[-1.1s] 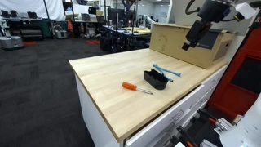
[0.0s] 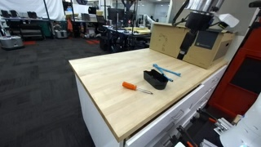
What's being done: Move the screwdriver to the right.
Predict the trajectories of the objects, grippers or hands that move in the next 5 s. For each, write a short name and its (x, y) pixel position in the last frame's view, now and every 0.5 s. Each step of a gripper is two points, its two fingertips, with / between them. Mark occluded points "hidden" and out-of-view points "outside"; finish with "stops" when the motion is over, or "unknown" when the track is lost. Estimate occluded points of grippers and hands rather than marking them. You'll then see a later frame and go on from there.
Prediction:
orange-handled screwdriver: (136, 88) (136, 88) (136, 88) (136, 88) (136, 88) (136, 87) (136, 87) (136, 77) (146, 51) (168, 46) (168, 56)
black robot gripper: (179, 59)/(182, 55) (167, 65)/(169, 61) (154, 74)/(155, 68) (142, 82)/(142, 75) (134, 86)/(134, 79) (132, 88)/(132, 82) (130, 89)/(129, 84) (129, 79)/(129, 75) (139, 51)/(141, 48) (161, 46)/(164, 44) (161, 56)/(164, 54)

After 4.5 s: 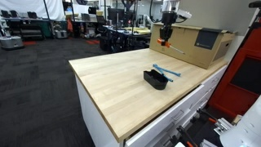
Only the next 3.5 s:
orange-handled screwdriver: (170, 46) (168, 57) (166, 68) (165, 72) (165, 72) (164, 71) (165, 73) (165, 76)
black robot gripper: (163, 45)/(165, 44) (161, 56)/(164, 55) (159, 67)/(162, 66) (159, 71)/(162, 70) (158, 71)/(162, 70) (158, 70)/(162, 69) (158, 70)/(163, 70) (157, 71)/(164, 71)

